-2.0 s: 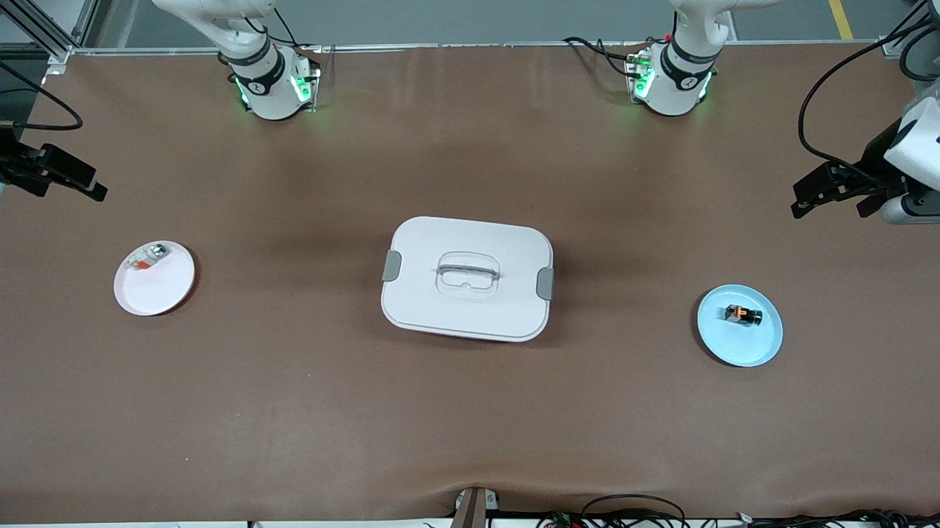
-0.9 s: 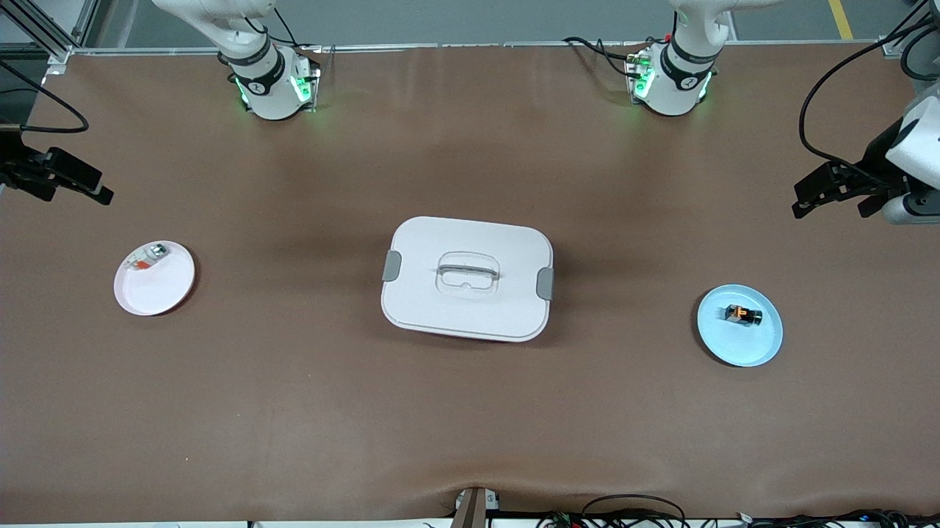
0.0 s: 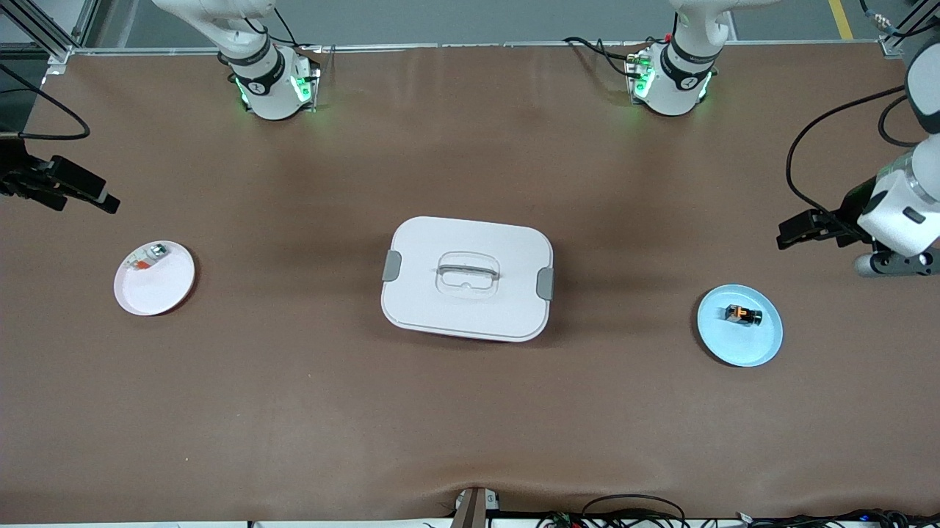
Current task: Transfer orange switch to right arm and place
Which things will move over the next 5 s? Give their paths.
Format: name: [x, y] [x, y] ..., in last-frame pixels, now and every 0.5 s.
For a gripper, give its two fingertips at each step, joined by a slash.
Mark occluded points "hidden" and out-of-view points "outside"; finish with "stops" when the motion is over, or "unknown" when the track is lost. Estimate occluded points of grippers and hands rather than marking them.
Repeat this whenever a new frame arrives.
robot's left gripper: [782, 246]/[836, 243] [775, 274]/[827, 271] [755, 286]/[804, 288] [743, 301]/[790, 304] [737, 309]/[781, 314] [723, 317]/[765, 322] [725, 315]/[766, 320] [724, 311]/[765, 317] [726, 311]/[768, 317] [725, 313]/[766, 319] [727, 315]/[758, 320]
robot's right gripper: [66, 205]/[115, 208] [73, 209]/[122, 211] [91, 230]/[140, 232] [52, 211]/[109, 212] [26, 187]/[87, 188] [10, 178]/[73, 178] [19, 179]/[80, 178] [21, 182]/[82, 180] [28, 185]/[88, 183] [31, 187]/[91, 185] [36, 187]/[96, 186]

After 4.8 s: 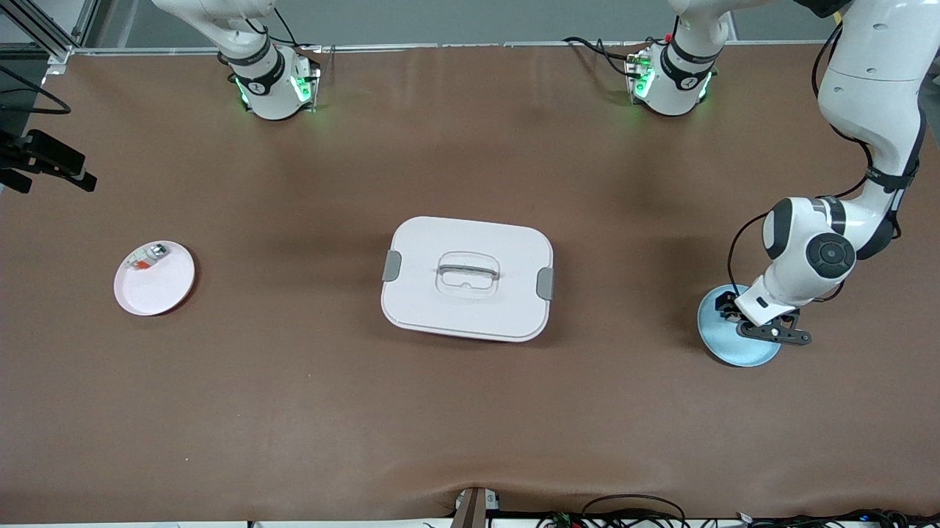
black and orange switch: [743, 315] [745, 315] [746, 314] [750, 312] [761, 306] [761, 304] [763, 272] [760, 234] [739, 198] [701, 190] [658, 193]
robot's left gripper: [724, 314]/[764, 320] [727, 315]/[758, 320] [732, 319]/[763, 324] [741, 322]/[774, 327] [756, 313]/[790, 317] [755, 311]/[790, 314] [755, 285]/[792, 289] [755, 234]/[795, 238] [723, 200]/[762, 203] [691, 191]/[728, 193] [646, 194]/[682, 191]

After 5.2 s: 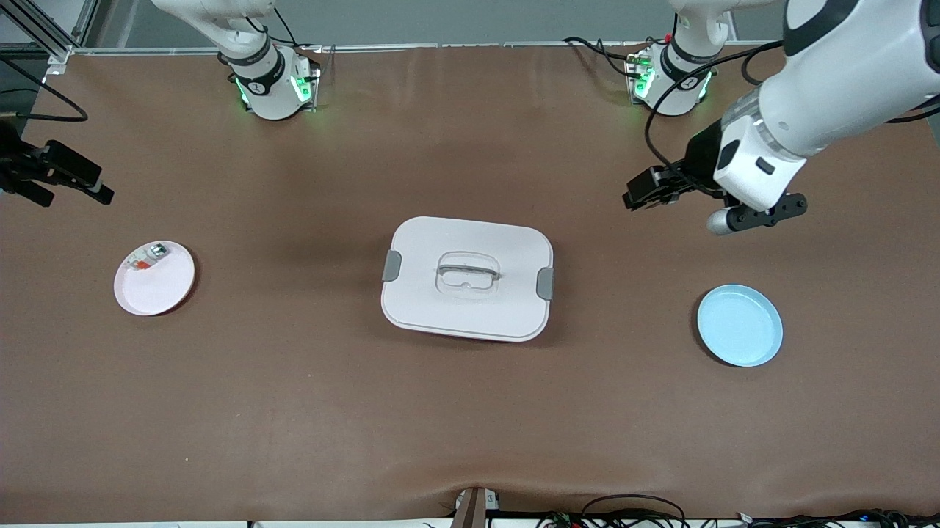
black and orange switch: [637, 199] [596, 216] [555, 232] [518, 238] [482, 242] [454, 242] [428, 239] stops
robot's left gripper: [626, 203]/[660, 195] [583, 222]/[608, 201] [547, 239]/[560, 208] [500, 246]/[506, 211] [478, 256]/[477, 218] [450, 256]/[449, 219] [423, 252]/[422, 216] stops
robot's right gripper: [54, 201]/[109, 199] [123, 215]/[169, 214] [188, 232]/[221, 228] [248, 242]/[275, 235] [295, 249]/[318, 229] [351, 233]/[375, 210] [392, 240]/[418, 221] [395, 245]/[421, 228] [409, 244]/[437, 228] [414, 246]/[442, 231] [431, 243]/[444, 237]

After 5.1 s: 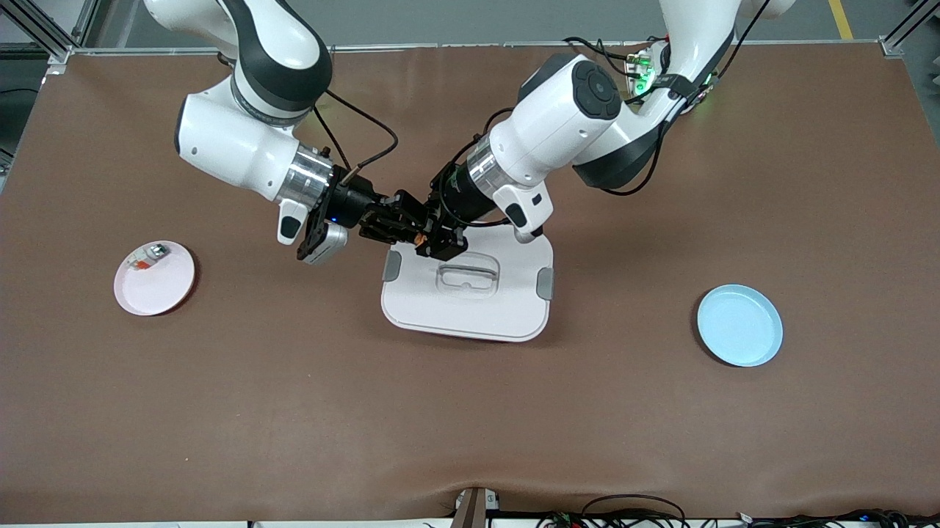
black and orange switch: [423, 238] [422, 241] [417, 248] [383, 255] [339, 263] [265, 270] [186, 273] [141, 259] [125, 257] [132, 257] [154, 261]
robot's left gripper: [420, 252]/[420, 216] [422, 254]/[423, 215] [424, 259]/[426, 212] [430, 264]/[435, 218] [461, 252]/[481, 211] [517, 235]/[556, 207] [608, 237]/[657, 219] [694, 233]/[748, 223] [749, 230]/[805, 224] [797, 222]/[858, 219] [789, 212]/[850, 210]
robot's right gripper: [431, 243]/[444, 237] [431, 244]/[444, 238] [427, 251]/[440, 244] [403, 264]/[418, 255] [345, 269]/[359, 255] [273, 278]/[285, 261] [184, 284]/[194, 265] [141, 272]/[149, 253] [124, 267]/[132, 250] [132, 266]/[139, 250] [156, 269]/[161, 254]

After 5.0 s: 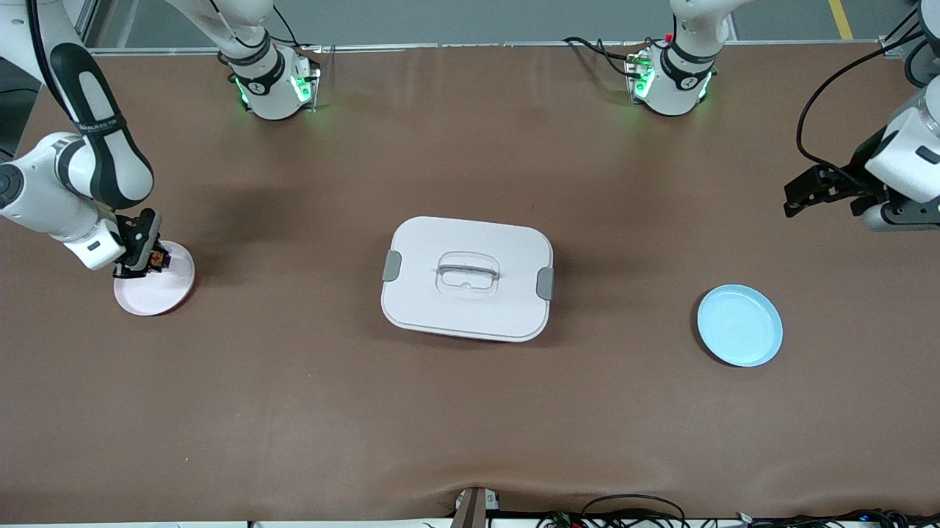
black and orange switch: [154, 261] [159, 271] [163, 277] stops
robot's left gripper: [789, 212]/[850, 211] [783, 208]/[843, 207] [787, 203]/[849, 201] [807, 211]/[871, 209] [809, 224]/[872, 222] [800, 221]/[862, 220] [798, 223]/[860, 222] [797, 223]/[859, 222] [783, 221]/[846, 222] stops
robot's right gripper: [156, 269]/[161, 254] [158, 280]/[163, 265] [164, 287]/[169, 272] [165, 291]/[172, 272] [159, 302]/[172, 268] [151, 303]/[166, 266] [160, 306]/[182, 271] [148, 297]/[178, 266] [131, 280]/[167, 254] [141, 273]/[185, 256] [135, 254]/[184, 251]

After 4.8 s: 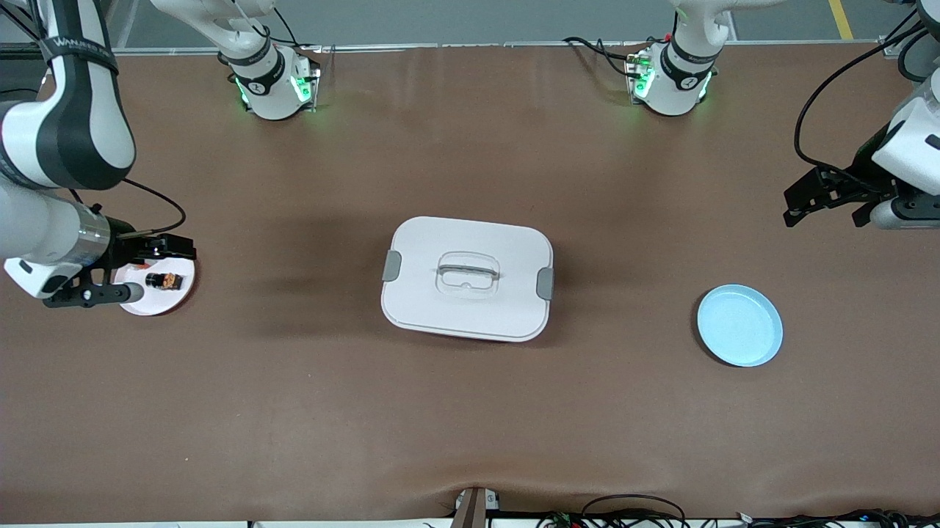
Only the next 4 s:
robot's left gripper: [789, 222]/[852, 222] [790, 222]/[853, 222] [792, 222]/[855, 222] [822, 223]/[887, 223] [818, 225]/[881, 222] stops
robot's right gripper: [144, 259]/[191, 254] [122, 255]/[173, 255] [114, 252]/[165, 258] [97, 236]/[150, 245] [67, 205]/[122, 216] [70, 203]/[126, 213] [67, 202]/[122, 214] [58, 202]/[112, 215] [56, 200]/[108, 212]

